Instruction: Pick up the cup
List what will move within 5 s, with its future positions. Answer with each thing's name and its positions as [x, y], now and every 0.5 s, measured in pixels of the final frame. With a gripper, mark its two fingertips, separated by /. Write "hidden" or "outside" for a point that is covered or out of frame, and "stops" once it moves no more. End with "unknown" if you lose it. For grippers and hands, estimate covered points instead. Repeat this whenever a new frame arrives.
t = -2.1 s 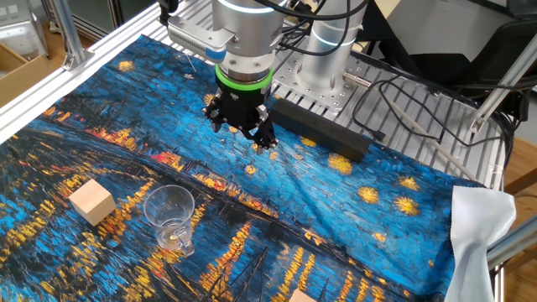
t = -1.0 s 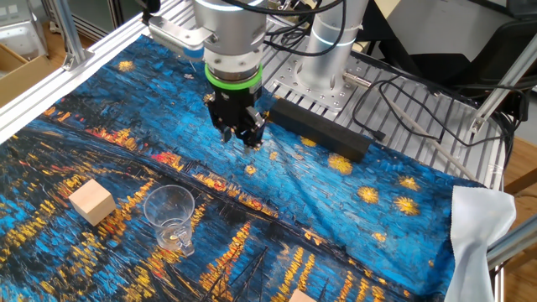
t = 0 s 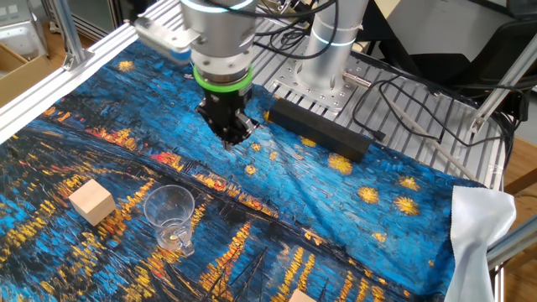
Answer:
gripper: [231, 147]/[231, 147] [220, 155]/[220, 155] [205, 168]/[205, 168] [195, 183]/[188, 178] [200, 185]/[185, 174] [207, 190]/[176, 168] [211, 189]/[174, 166] [204, 190]/[179, 173] [207, 190]/[176, 169] [207, 191]/[176, 170] [203, 205]/[165, 177]

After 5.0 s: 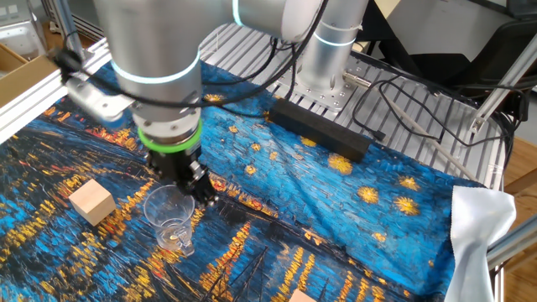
clear plastic cup: [170, 220] [170, 220] [170, 220] [171, 220] [172, 221] [172, 221] [177, 216] [194, 199] [205, 193] [216, 186] [220, 183]
gripper: [203, 205]/[165, 177] [193, 214]/[155, 187] [190, 218]/[152, 191] [191, 222]/[153, 195] [191, 225]/[154, 198] [190, 226]/[155, 200] [193, 220]/[158, 196] [217, 202]/[181, 177] [237, 190]/[200, 164] [240, 187]/[203, 161] [242, 185]/[203, 162]

